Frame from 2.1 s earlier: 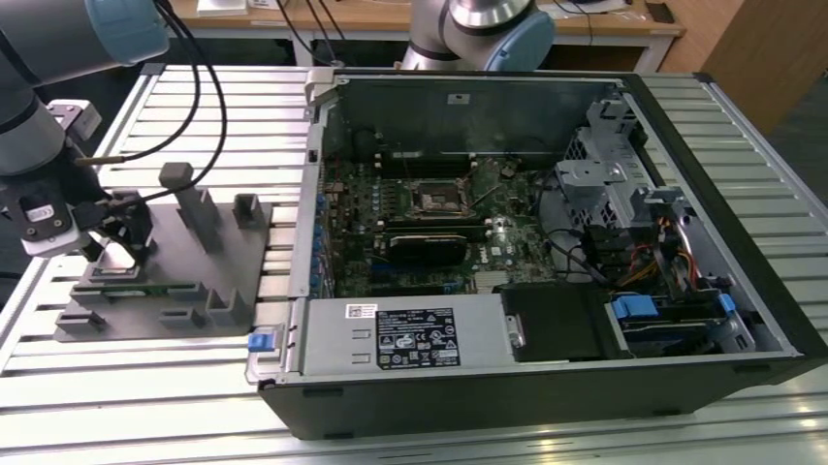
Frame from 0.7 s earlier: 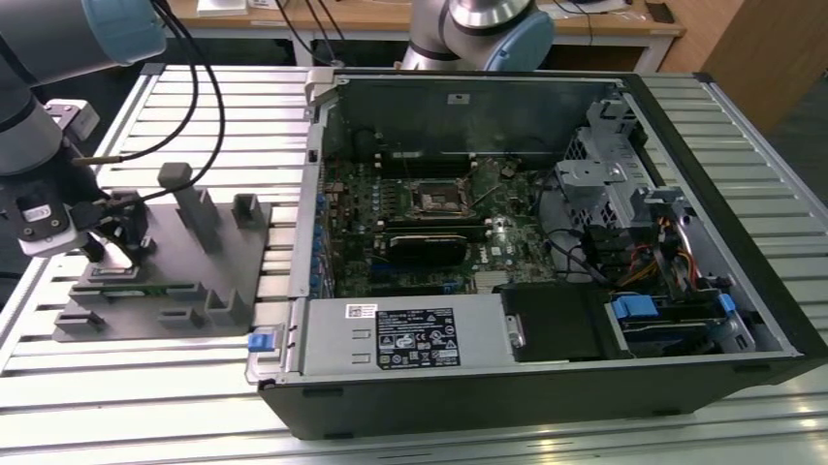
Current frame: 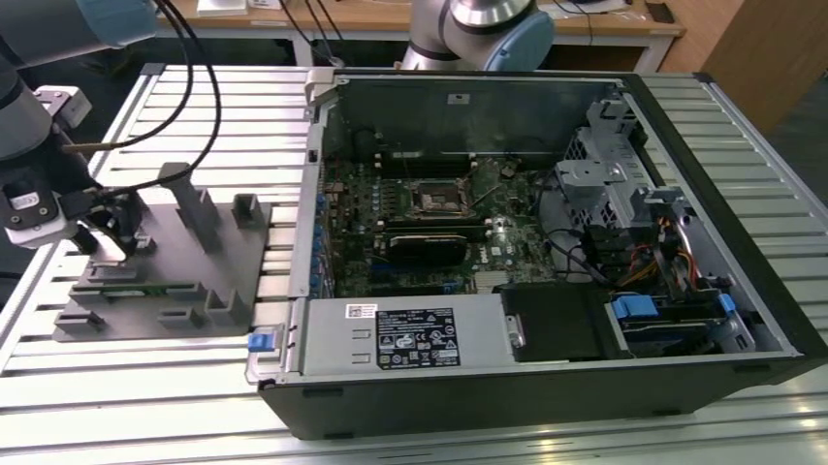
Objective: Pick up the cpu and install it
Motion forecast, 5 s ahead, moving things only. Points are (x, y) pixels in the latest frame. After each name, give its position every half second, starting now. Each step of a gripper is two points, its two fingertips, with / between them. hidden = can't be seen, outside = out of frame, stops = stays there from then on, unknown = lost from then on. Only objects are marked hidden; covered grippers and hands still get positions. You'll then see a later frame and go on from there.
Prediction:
square silver CPU: (107, 249) (106, 247) (104, 245) (103, 244) (102, 243) (101, 241) (100, 239) (98, 238) (96, 235) (95, 232) (93, 229)
gripper: (137, 257)/(103, 256) (135, 254)/(101, 253) (135, 254)/(100, 253) (134, 252)/(99, 251) (133, 251)/(98, 251) (132, 250)/(97, 249) (131, 248)/(96, 247) (130, 245)/(94, 245) (128, 243)/(92, 242) (126, 240)/(90, 239) (124, 238)/(87, 237)

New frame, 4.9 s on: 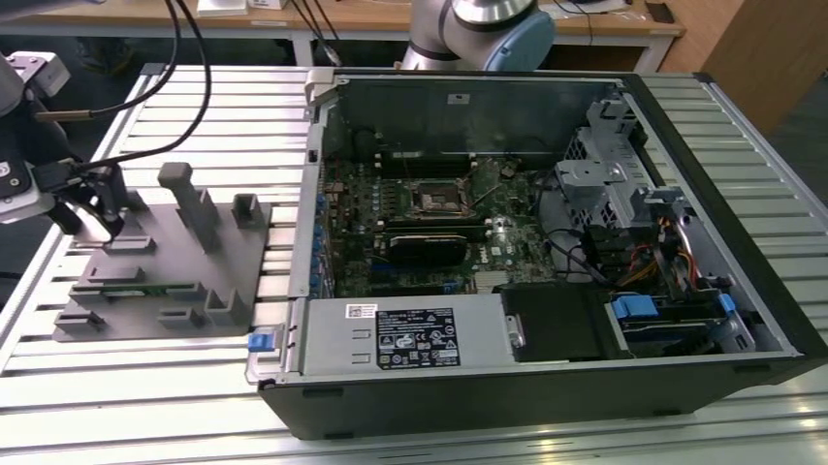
square silver CPU: (93, 230) (90, 226) (87, 223) (83, 219) (79, 215) (75, 210) (70, 205) (64, 200) (59, 195) (54, 189) (48, 184)
gripper: (124, 238)/(88, 237) (122, 235)/(85, 234) (118, 231)/(81, 230) (116, 228)/(78, 227) (112, 223)/(74, 222) (108, 219)/(70, 218) (104, 214)/(65, 213) (101, 210)/(62, 209) (98, 206)/(58, 205) (94, 201)/(53, 200) (89, 195)/(48, 194)

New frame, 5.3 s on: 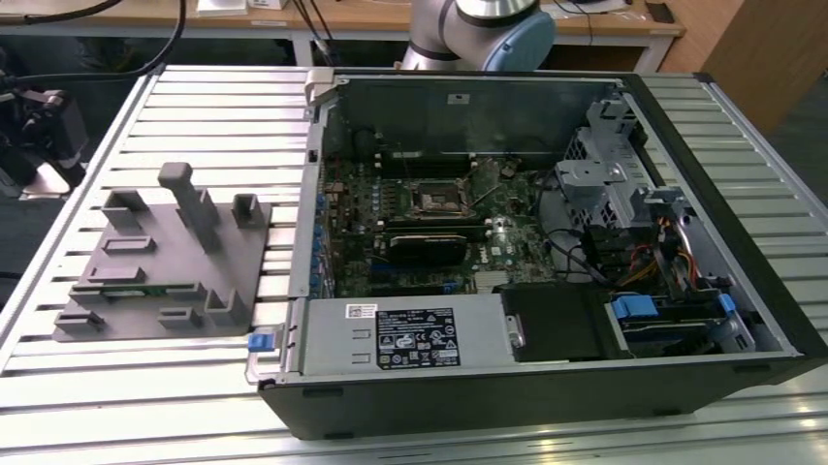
square silver CPU: (45, 181) (39, 174) (33, 167) (27, 160) (21, 152) (13, 145) (7, 135) (1, 124) (12, 124) (23, 123) (34, 123)
gripper: (87, 192)/(45, 191) (83, 187)/(41, 186) (78, 181)/(35, 180) (73, 175)/(29, 173) (67, 167)/(22, 166) (60, 158)/(14, 157) (52, 149)/(5, 147) (45, 140)/outside (54, 139)/(6, 138) (68, 139)/(21, 137) (82, 139)/(35, 137)

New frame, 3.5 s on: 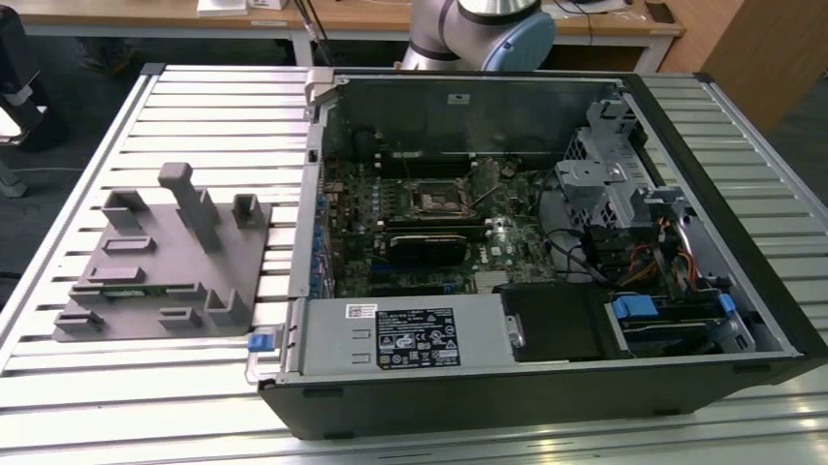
square silver CPU: (1, 124) (12, 124) (23, 123) (34, 123) (45, 123) (60, 123) (75, 123) (90, 123) (105, 123) (119, 123) (135, 123)
gripper: (45, 140)/outside (54, 139)/(6, 138) (68, 139)/(21, 137) (82, 139)/(35, 137) (95, 139)/(48, 137) (108, 138)/(62, 137) (121, 138)/(74, 137) (131, 138)/(84, 137) (145, 138)/(99, 136) (161, 138)/(115, 136) (175, 138)/(129, 136)

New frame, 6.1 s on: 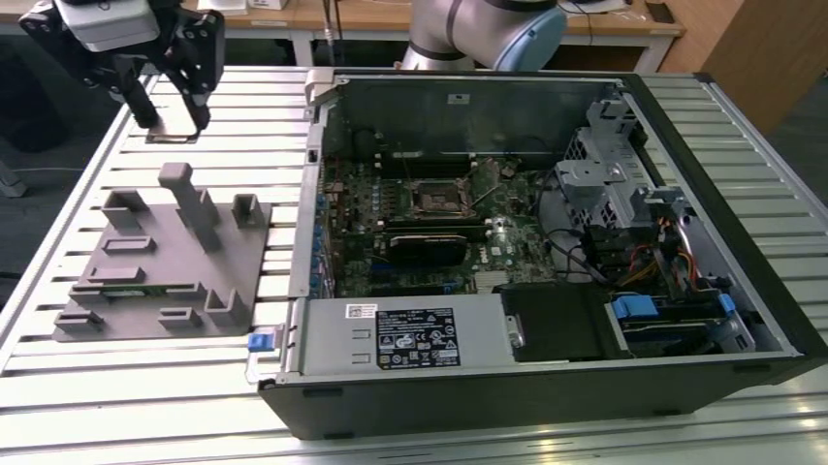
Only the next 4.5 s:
square silver CPU: (173, 124) (187, 124) (201, 124) (213, 124) (223, 124) (233, 125) (249, 125) (263, 125) (277, 125) (292, 125)
gripper: (208, 138)/(163, 137) (222, 138)/(177, 137) (234, 138)/(189, 137) (247, 138)/(203, 137) (256, 139)/(211, 137) (267, 139)/(222, 137) (280, 139)/(235, 138) (294, 139)/(250, 138) (309, 139)/(265, 138) (324, 140)/(280, 138)

